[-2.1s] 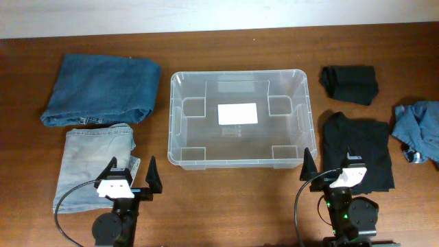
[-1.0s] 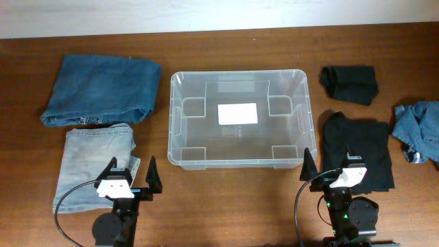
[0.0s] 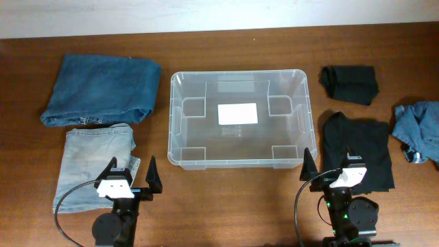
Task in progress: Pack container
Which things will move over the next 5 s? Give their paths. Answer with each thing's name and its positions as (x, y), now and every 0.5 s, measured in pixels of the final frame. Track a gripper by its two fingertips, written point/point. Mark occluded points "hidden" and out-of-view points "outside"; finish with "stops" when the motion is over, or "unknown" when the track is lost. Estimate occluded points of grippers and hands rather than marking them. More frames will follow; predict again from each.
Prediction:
robot's right gripper: (308, 149)/(343, 149) (308, 149)/(343, 149) (325, 140)/(370, 138) (365, 93)/(410, 101) (377, 101)/(403, 122) (381, 127)/(410, 145) (370, 143)/(401, 157) (367, 142)/(397, 153) (360, 143)/(389, 154) (356, 145)/(383, 157) (359, 147)/(377, 157)

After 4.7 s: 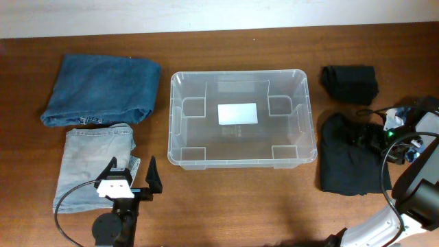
large black folded garment: (355, 156) (352, 156) (349, 158) (323, 125) (297, 92) (246, 102) (223, 116) (213, 120) (208, 123) (205, 126) (214, 126)
robot's right gripper: (355, 145)/(382, 158) (360, 149)/(366, 153) (359, 147)/(360, 148) (375, 88)/(375, 89) (306, 70)/(307, 71) (238, 83)/(239, 84) (221, 97)/(222, 97) (211, 99)/(212, 100) (203, 105)/(204, 105) (197, 102)/(211, 111) (206, 105)/(235, 113)

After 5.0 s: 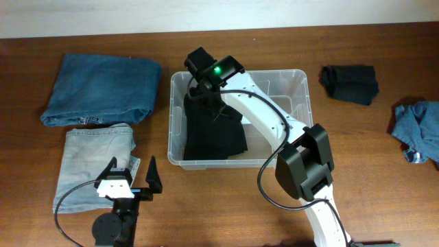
robot's right gripper: (206, 105)/(235, 113) (222, 107)/(228, 106) (230, 123)/(230, 123) (222, 114)/(222, 114) (219, 120)/(219, 120) (206, 128)/(206, 128) (201, 128)/(201, 128) (214, 113)/(214, 113) (229, 118)/(229, 118) (219, 121)/(219, 121) (234, 120)/(234, 120)

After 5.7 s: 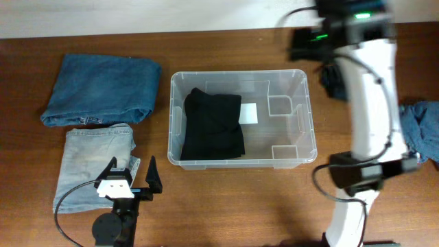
crumpled blue garment: (420, 132) (420, 132) (420, 132) (420, 132) (420, 131) (414, 129) (406, 124) (401, 113) (393, 75) (337, 49) (267, 81)
robot's right gripper: (300, 54)/(338, 60) (411, 102)/outside (428, 118)/outside (436, 124)/outside (437, 144)/outside (416, 136)/outside (408, 129)/(426, 135) (408, 123)/(408, 123) (416, 74)/(416, 74) (326, 46)/(326, 46) (264, 81)/(264, 81)

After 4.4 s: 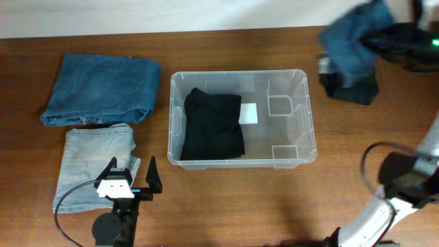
crumpled blue garment: (354, 42) (270, 78) (254, 97) (249, 114) (256, 121) (256, 120) (256, 121) stops
robot's right gripper: (351, 42)/(351, 42) (269, 75)/(270, 75) (247, 99)/(247, 99) (250, 108)/(257, 109) (257, 110)/(284, 110) (264, 96)/(266, 96) (263, 119)/(264, 119) (261, 100)/(261, 100) (248, 124)/(249, 124) (249, 133)/(249, 132) (249, 103)/(249, 103)

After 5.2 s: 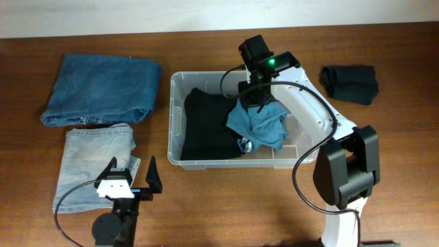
robot's right gripper: (254, 99)/(255, 99) (261, 103)/(261, 103) (264, 103)/(264, 103) (277, 105)/(277, 105) (273, 125)/(274, 125) (278, 129)/(278, 129) (275, 98)/(276, 98) (274, 117)/(274, 117) (275, 98)/(275, 98) (353, 68)/(382, 81) (360, 61)/(366, 63)

